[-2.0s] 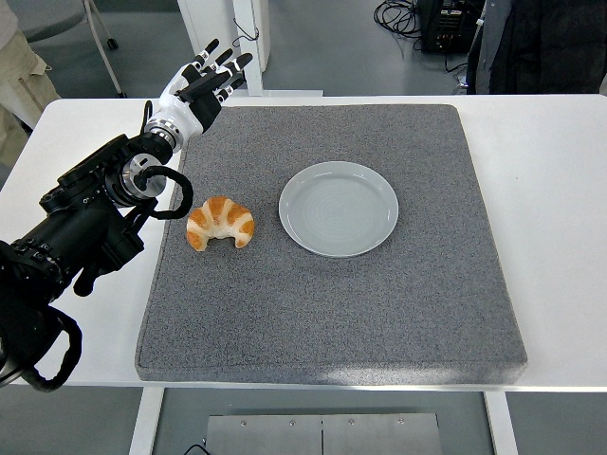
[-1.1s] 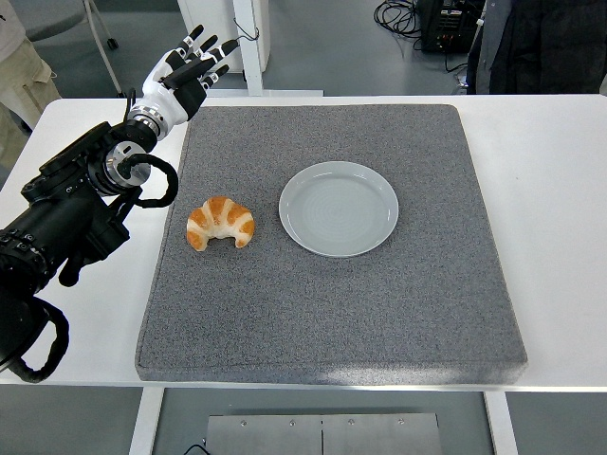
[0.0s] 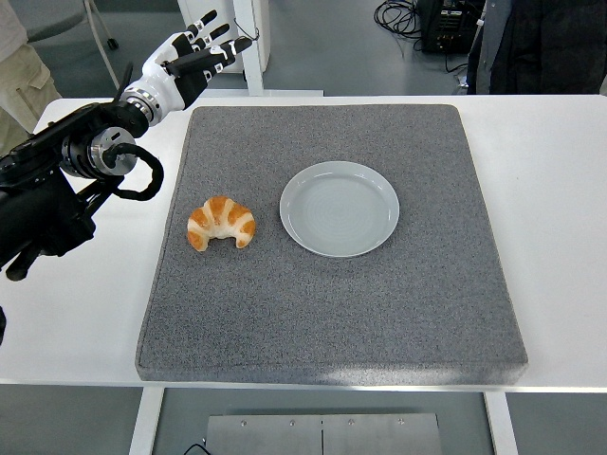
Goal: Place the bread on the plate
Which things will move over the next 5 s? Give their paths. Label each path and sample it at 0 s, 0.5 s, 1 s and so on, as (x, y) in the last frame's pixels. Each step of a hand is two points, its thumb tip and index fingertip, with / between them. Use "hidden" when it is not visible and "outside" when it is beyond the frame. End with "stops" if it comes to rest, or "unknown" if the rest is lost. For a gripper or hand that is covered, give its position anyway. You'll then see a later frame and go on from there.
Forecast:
white and black robot hand: (251, 41)/(215, 12) (261, 59)/(230, 0) (234, 108)/(227, 16) (215, 144)/(229, 48) (199, 188)/(228, 95) (194, 228)/(226, 142) (206, 255)/(238, 172) (209, 252)/(240, 170) (213, 248)/(241, 168) (217, 247)/(241, 167) (223, 243)/(243, 165)

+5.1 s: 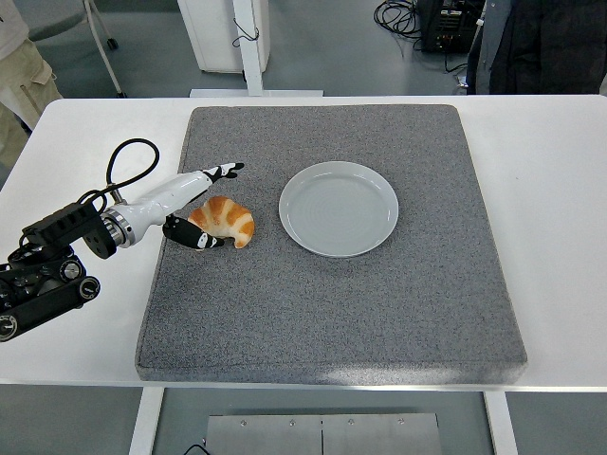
croissant: (220, 222) (220, 222) (227, 222) (228, 193) (236, 166) (247, 126) (268, 102) (305, 113) (339, 132) (363, 165) (361, 192)
white and black robot hand: (224, 243)/(244, 165) (222, 242)/(241, 166) (228, 239)/(247, 203) (230, 211)/(248, 174) (237, 185)/(258, 148) (249, 145)/(271, 107) (268, 122)/(295, 83) (303, 131)/(334, 95) (334, 150)/(367, 117) (357, 181)/(390, 152) (356, 206)/(388, 180)

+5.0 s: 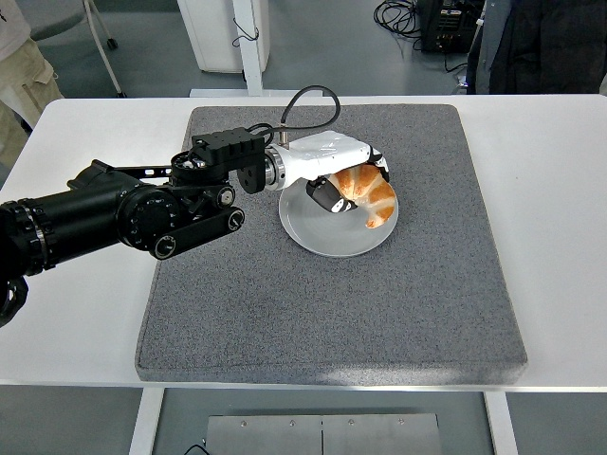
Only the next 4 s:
croissant: (361, 192) (345, 206) (340, 207) (337, 206) stops
white and black robot hand: (356, 206)/(388, 180) (340, 217)/(371, 193) (334, 219)/(364, 194) (333, 225)/(372, 179) (337, 193)/(379, 115) (340, 135)/(365, 43) (327, 73)/(322, 4) (299, 27)/(266, 0) (278, 28)/(234, 0)

